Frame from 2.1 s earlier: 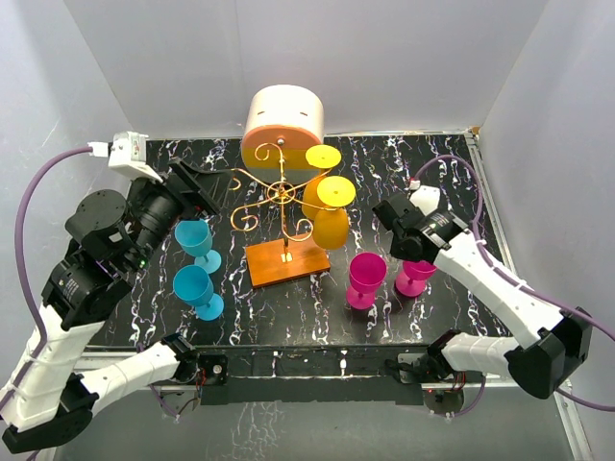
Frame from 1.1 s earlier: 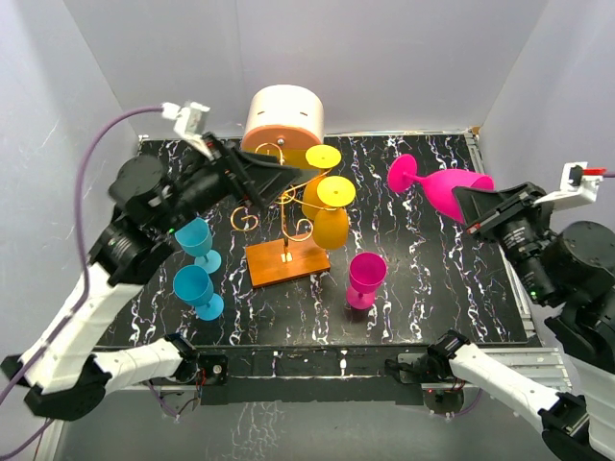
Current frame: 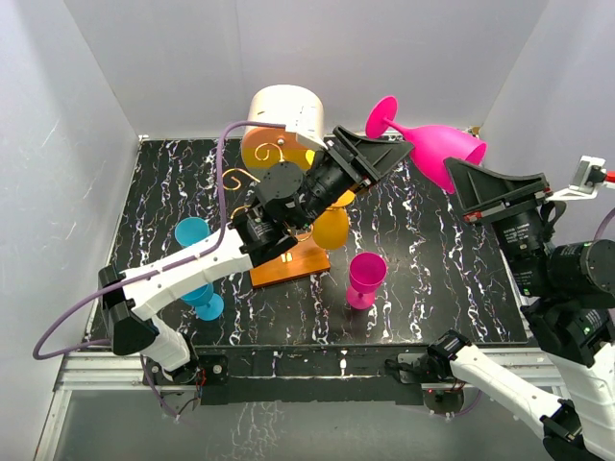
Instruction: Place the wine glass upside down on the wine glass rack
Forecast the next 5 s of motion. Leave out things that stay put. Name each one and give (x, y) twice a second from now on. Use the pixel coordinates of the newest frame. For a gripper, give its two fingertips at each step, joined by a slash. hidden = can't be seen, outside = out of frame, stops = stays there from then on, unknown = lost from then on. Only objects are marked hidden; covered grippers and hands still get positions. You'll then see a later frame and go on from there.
pink wine glass: (433, 149) (427, 159) (422, 162) (383, 171) (339, 205) (318, 241) (318, 245) (337, 244) (355, 240) (381, 240) (393, 233)
robot's left gripper: (398, 154)/(411, 144) (403, 135)/(406, 131) (398, 126)/(399, 125) (360, 131)/(362, 132) (343, 180)/(346, 182) (330, 223)/(332, 227) (338, 226)/(339, 231) (355, 232)/(357, 236) (359, 222)/(368, 252) (358, 233)/(369, 251) (368, 219)/(379, 218)
robot's right gripper: (446, 157)/(447, 157) (452, 174)/(452, 174) (443, 188)/(443, 188) (440, 207)/(444, 209) (408, 211)/(411, 213) (366, 218)/(365, 229) (364, 214)/(359, 227) (363, 220)/(362, 226) (376, 224)/(376, 226) (407, 228)/(407, 230) (415, 229)/(414, 230)

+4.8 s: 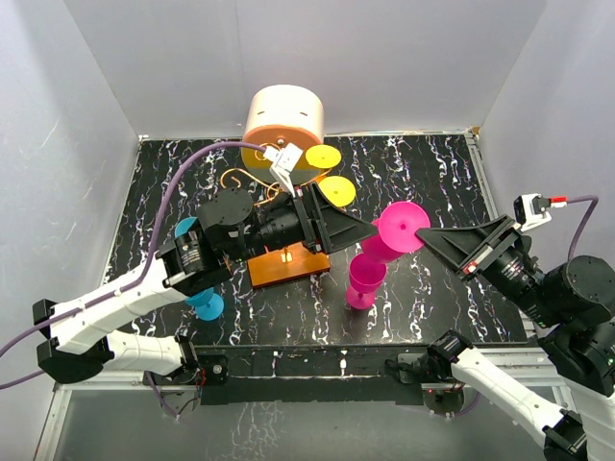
pink wine glass: (394, 233) (390, 233) (390, 235) (387, 229) (387, 198) (383, 144) (331, 94) (242, 99) (233, 138) (241, 163) (254, 177)
robot's left gripper: (363, 226)/(377, 228) (370, 214)/(377, 212) (379, 217)/(382, 216) (381, 219)/(381, 219) (382, 175)/(383, 175) (379, 115)/(379, 114) (313, 64)/(313, 62) (220, 75)/(220, 74) (215, 112)/(215, 111) (227, 135)/(228, 134) (239, 150)/(240, 149)
robot's right gripper: (417, 228)/(416, 229) (409, 230)/(409, 231) (405, 231)/(406, 231) (403, 227)/(404, 229) (426, 212)/(430, 222) (453, 214)/(452, 223) (452, 214)/(452, 224) (450, 214)/(451, 224) (441, 215)/(444, 226) (433, 217)/(439, 229) (420, 216)/(430, 229)

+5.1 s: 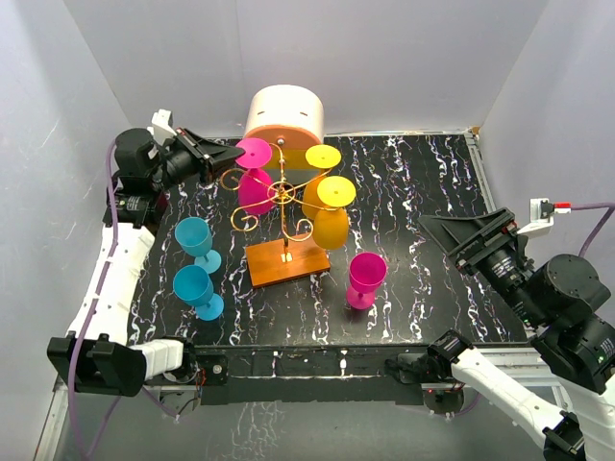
pink wine glass: (256, 179) (266, 177) (272, 164) (264, 165) (252, 170) (252, 175) (258, 177) stops
robot's left gripper: (243, 152)/(244, 150) (257, 152)/(257, 150) (264, 137)/(264, 136) (258, 137)/(259, 136) (250, 142)/(250, 141) (246, 150)/(247, 148) (232, 152)/(237, 147) (192, 153)/(207, 145) (159, 162)/(193, 154) (173, 160)/(211, 158) (202, 158)/(235, 172)
robot's right gripper: (420, 216)/(430, 229) (422, 217)/(431, 230) (429, 218)/(437, 231) (436, 221)/(443, 234) (439, 223)/(446, 235) (440, 223)/(445, 235) (438, 224)/(444, 237) (384, 243)/(412, 254) (383, 266)/(404, 269) (380, 272)/(393, 274) (391, 268)/(393, 269)

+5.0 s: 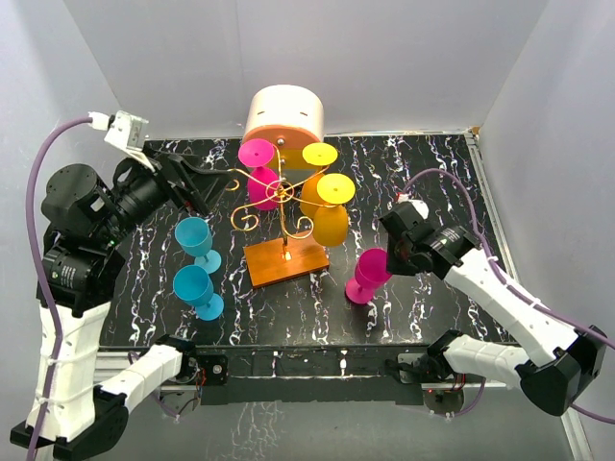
pink wine glass: (370, 275) (409, 227) (441, 172) (417, 152) (391, 160) (377, 164) (372, 164) (366, 163) (351, 165) (305, 198) (212, 201)
robot's left gripper: (201, 158)/(235, 172) (277, 161)/(288, 181) (324, 160)/(330, 166) (351, 159)/(360, 153) (361, 144)/(368, 135) (354, 135)/(359, 128) (353, 132)/(354, 129) (348, 129)/(349, 128) (339, 128)/(341, 128) (304, 167)/(307, 168) (208, 174)/(212, 175)
robot's right gripper: (390, 268)/(393, 269) (432, 232)/(435, 233) (463, 191)/(465, 193) (438, 172)/(438, 173) (409, 178)/(409, 178) (391, 188)/(392, 189) (387, 190)/(387, 190) (381, 183)/(382, 183) (387, 206)/(399, 208) (399, 215)/(408, 210) (353, 199)/(359, 202)

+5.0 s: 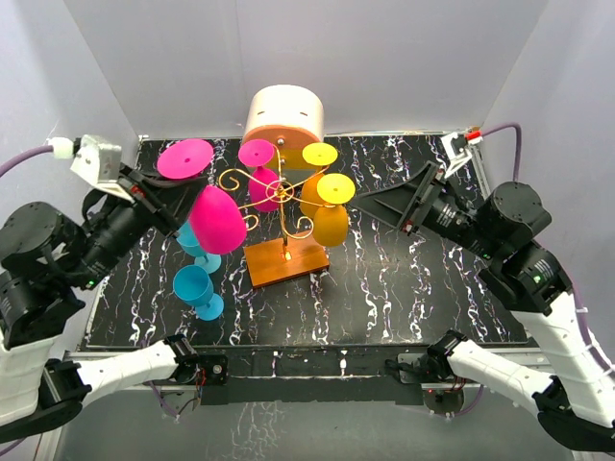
pink wine glass: (207, 201) (207, 211) (209, 211) (217, 211) (217, 211) (207, 205) (206, 206) (206, 207) (205, 210) (203, 215) (201, 219)
robot's left gripper: (205, 174)/(208, 176) (209, 188)/(212, 191) (208, 188)/(212, 190) (224, 190)/(228, 192) (224, 192)/(228, 195) (197, 194)/(223, 208) (189, 199)/(203, 194) (186, 185)/(190, 181) (198, 181)/(199, 180) (198, 182)/(199, 181) (197, 193)/(198, 192)
robot's right gripper: (351, 198)/(357, 201) (307, 169)/(311, 180) (244, 184)/(251, 195) (240, 176)/(245, 187) (231, 184)/(232, 186) (220, 183)/(220, 185) (217, 185)/(218, 187) (217, 188)/(218, 190) (216, 191)/(217, 192) (237, 184)/(243, 197) (297, 204)/(301, 208)

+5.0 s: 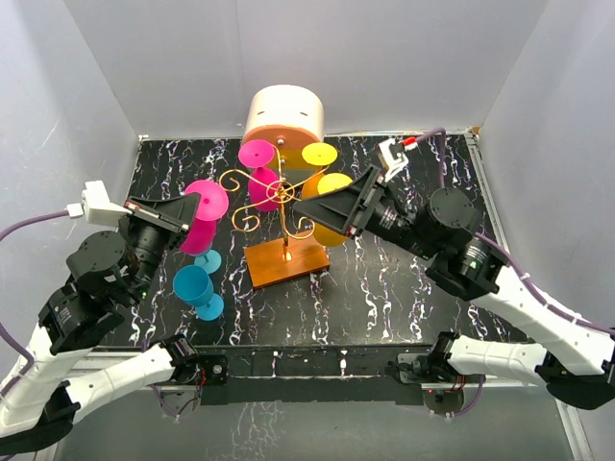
pink wine glass: (201, 219) (217, 215) (240, 208) (243, 202) (237, 194) (225, 190) (220, 191) (219, 198) (227, 202) (238, 204) (234, 210)
robot's left gripper: (197, 193)/(198, 192) (222, 186)/(223, 185) (247, 183)/(248, 182) (245, 172)/(246, 170) (241, 165)/(242, 164) (227, 161)/(229, 160) (221, 163)/(222, 162) (222, 173)/(223, 172) (223, 180)/(225, 177) (215, 188)/(219, 184) (163, 205)/(178, 197)
robot's right gripper: (297, 203)/(301, 208) (326, 233)/(333, 229) (333, 236)/(339, 232) (335, 236)/(341, 232) (331, 239)/(338, 236) (331, 239)/(337, 237) (333, 241)/(338, 239) (331, 242)/(336, 240) stops

